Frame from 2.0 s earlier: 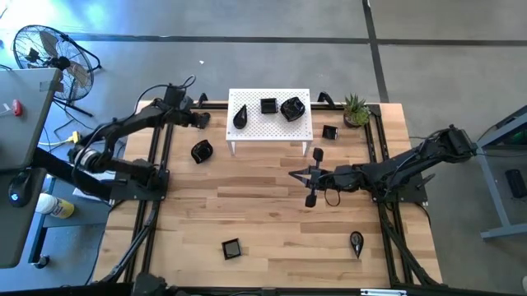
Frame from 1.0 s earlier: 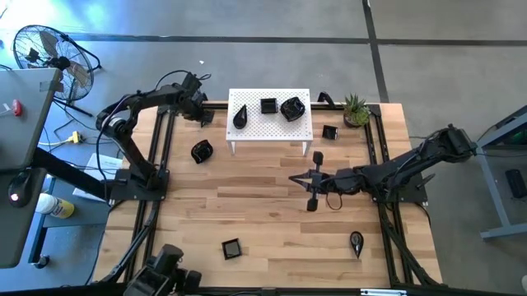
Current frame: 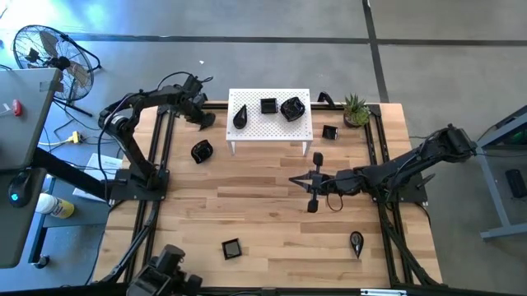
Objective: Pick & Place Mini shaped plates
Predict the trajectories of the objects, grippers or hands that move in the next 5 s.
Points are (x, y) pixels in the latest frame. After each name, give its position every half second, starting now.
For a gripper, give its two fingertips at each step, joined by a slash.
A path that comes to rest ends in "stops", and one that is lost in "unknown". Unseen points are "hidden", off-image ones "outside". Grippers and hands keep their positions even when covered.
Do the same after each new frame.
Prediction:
black teardrop-shaped mini plate: (207, 121) (206, 118) (204, 130) (214, 162) hidden (246, 185) stops
robot's left gripper: (202, 123)/(203, 123) (200, 116)/(200, 116) (197, 125)/(197, 125) (216, 168)/(216, 168) (230, 185)/(230, 185) (246, 177)/(246, 177) (246, 178)/(246, 178) (246, 179)/(245, 179) (238, 176)/(238, 176) (228, 186)/(228, 186) (232, 180)/(234, 181)

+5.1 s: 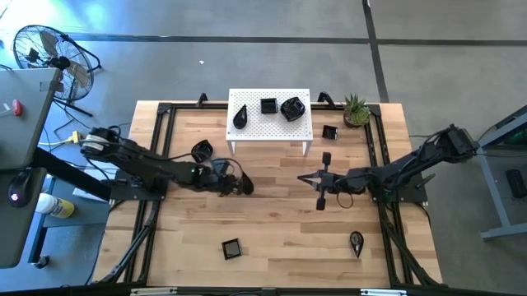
black teardrop-shaped mini plate: (246, 185) (246, 185) (246, 185) (243, 173) (239, 152) (234, 132) (237, 122) (239, 116) stops
robot's left gripper: (235, 178)/(237, 179) (237, 178)/(241, 179) (239, 179)/(243, 181) (241, 181)/(241, 181) (238, 174)/(238, 174) (233, 126)/(233, 126) (236, 108)/(236, 108) (237, 108)/(237, 108) (237, 108)/(239, 109) (235, 108)/(238, 110) (239, 124)/(239, 124)

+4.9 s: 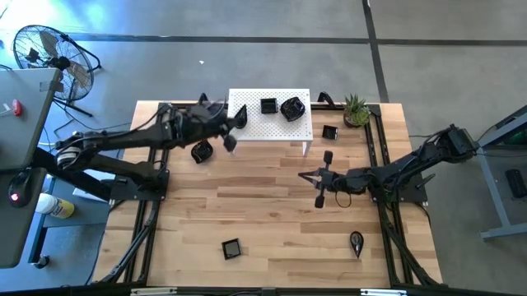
robot's left gripper: (240, 119)/(240, 119) (233, 136)/(233, 136) (231, 143)/(231, 143) (234, 152)/(234, 152) (233, 163)/(233, 163) (229, 185)/(229, 185) (229, 197)/(230, 202) (227, 225)/(227, 231) (227, 236)/(227, 242) (229, 242)/(229, 248) (230, 241)/(230, 247)
robot's right gripper: (298, 175)/(298, 175) (300, 168)/(300, 168) (303, 161)/(303, 160) (298, 173)/(301, 168) (300, 182)/(302, 177) (302, 177)/(302, 177) stops

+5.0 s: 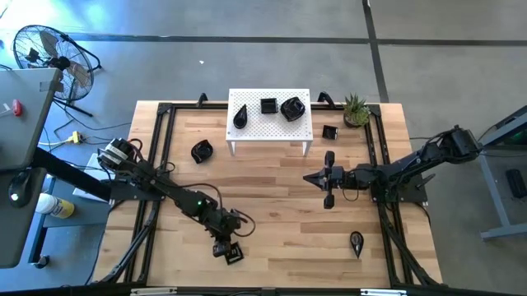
black square mini plate: (233, 253) (233, 253) (231, 252) (232, 246) (245, 220) (257, 195) (265, 178) stops
robot's left gripper: (230, 241)/(230, 247) (230, 241)/(231, 247) (230, 244)/(231, 249) (231, 240)/(231, 241) (250, 198)/(250, 198) (258, 180)/(258, 180) (259, 175)/(259, 175) (256, 176)/(259, 176) (250, 183)/(250, 183) (231, 183)/(231, 183) (227, 168)/(227, 168)
robot's right gripper: (303, 178)/(303, 178) (303, 178)/(303, 178) (303, 178)/(303, 178) (303, 178)/(303, 178) (303, 178)/(303, 178) (303, 179)/(303, 178) (303, 179)/(303, 178) (303, 179)/(303, 178) (297, 175)/(297, 175) (278, 179)/(278, 177) (268, 187)/(269, 182)

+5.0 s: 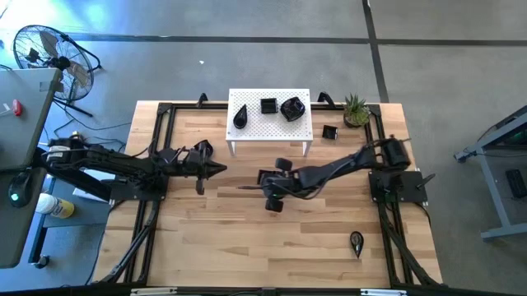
black square mini plate: (265, 178) (265, 178) (265, 178) (265, 181) (268, 152) (272, 111) (270, 106) stops
robot's right gripper: (268, 187)/(269, 182) (264, 186)/(265, 183) (265, 186)/(266, 183) (265, 187)/(265, 187) (266, 168)/(266, 168) (271, 113)/(271, 113) (269, 109)/(269, 108) (270, 111)/(270, 109) (265, 120)/(265, 116) (266, 155)/(266, 155) (302, 209)/(302, 209)

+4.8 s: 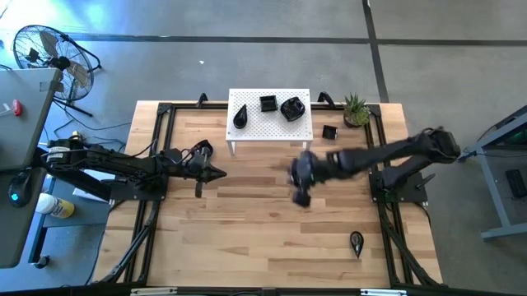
black teardrop-shaped mini plate: (357, 243) hidden hidden hidden hidden hidden hidden hidden (262, 189) (258, 189) (258, 191)
robot's right gripper: (287, 182)/(287, 182) (331, 238)/(333, 236) (350, 243)/(355, 241) (351, 240)/(355, 239) (349, 238)/(352, 237) (350, 238)/(350, 238) (341, 229)/(341, 229) (291, 202)/(291, 201) (265, 201)/(265, 201) (267, 194)/(265, 194) (265, 198)/(259, 196)

